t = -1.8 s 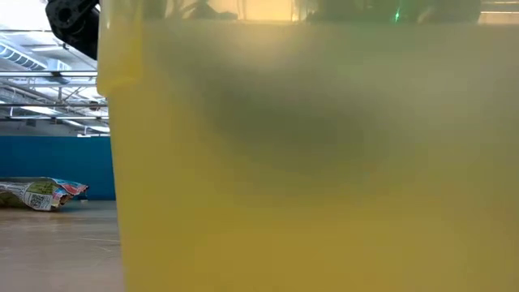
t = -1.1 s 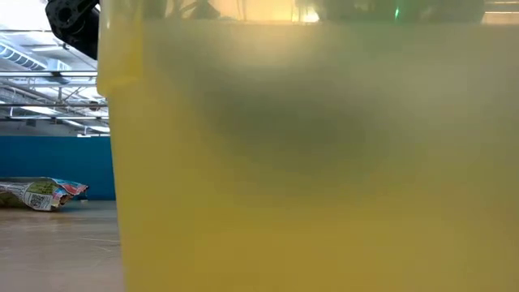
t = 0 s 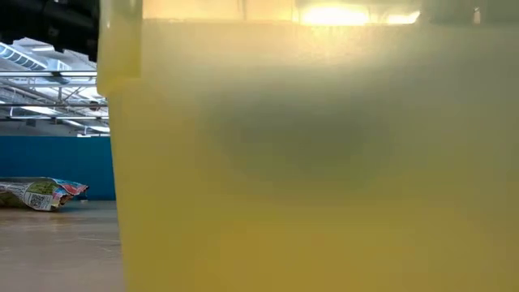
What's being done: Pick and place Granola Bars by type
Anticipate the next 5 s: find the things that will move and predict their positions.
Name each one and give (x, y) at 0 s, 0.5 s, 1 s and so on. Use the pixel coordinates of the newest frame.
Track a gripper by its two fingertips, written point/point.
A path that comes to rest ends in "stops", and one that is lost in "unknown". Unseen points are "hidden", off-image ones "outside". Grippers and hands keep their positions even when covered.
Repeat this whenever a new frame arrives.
robot's left gripper: (169, 60)/(170, 59) (149, 67)/(150, 66) (102, 98)/(104, 96) (65, 135)/(72, 131) (80, 129)/(85, 125) (192, 45)/(192, 35) (225, 137)/(233, 122) (226, 184)/(237, 175) (222, 201)/(232, 196) (217, 200)/(224, 196) (205, 151)/(206, 151)
robot's right gripper: (367, 68)/(362, 76) (376, 101)/(371, 110) (378, 113)/(373, 122) (381, 126)/(375, 132) (381, 126)/(375, 132) (380, 124)/(375, 130) (379, 119)/(374, 126) (379, 120)/(374, 126) (379, 120)/(374, 126) (377, 124)/(374, 129) (377, 124)/(374, 130)

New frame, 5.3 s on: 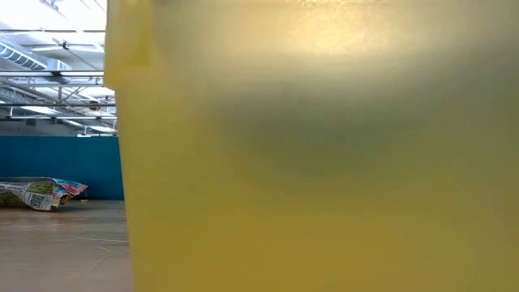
robot's left gripper: (194, 103)/(194, 103) (184, 55)/(184, 55) (170, 64)/(171, 64) (147, 61)/(148, 61) (120, 93)/(121, 92) (101, 114)/(101, 113) (84, 139)/(85, 138) (65, 162)/(66, 162) (59, 170)/(62, 170) stops
robot's right gripper: (377, 124)/(374, 130) (377, 123)/(374, 129) (382, 111)/(379, 115) (395, 112)/(390, 115) stops

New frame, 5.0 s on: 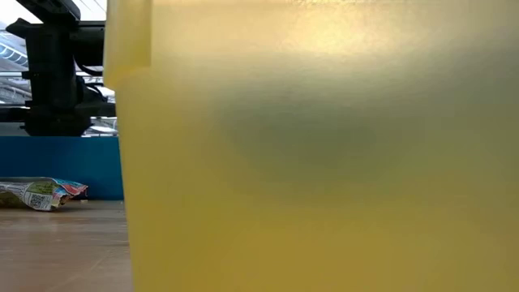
robot's left gripper: (58, 170)/(64, 170) (49, 170)/(75, 170) (69, 167)/(94, 164) (180, 52)/(181, 34) outside (90, 70)/(62, 33) (106, 122)/(108, 92) (85, 123)/(50, 103) (24, 161)/outside (15, 183)/outside (38, 180)/outside

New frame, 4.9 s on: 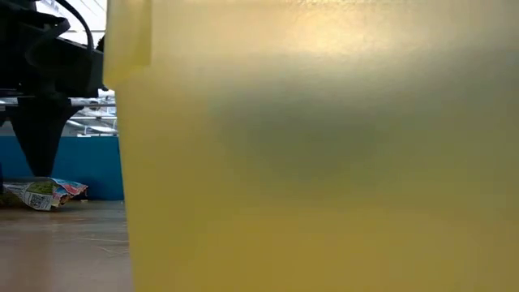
green multicolored granola bar: (36, 194) (33, 192) (27, 185) (104, 71) hidden hidden hidden hidden hidden hidden hidden
robot's left gripper: (38, 179)/outside (7, 188)/outside outside (145, 47)/(145, 46) outside (316, 12)/(316, 11) (314, 35)/(315, 34) (309, 45)/(311, 33) (2, 32)/outside outside outside

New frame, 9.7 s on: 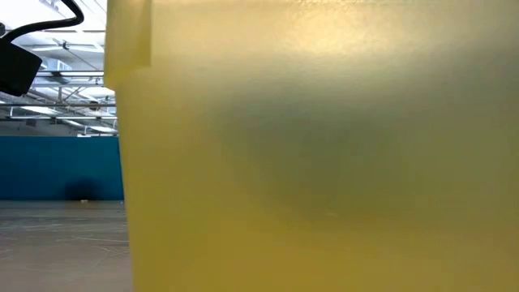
robot's left gripper: outside outside outside outside outside outside outside (338, 25)/(338, 24) (342, 20)/(343, 19) (336, 28)/(339, 19) (330, 42)/(336, 23)

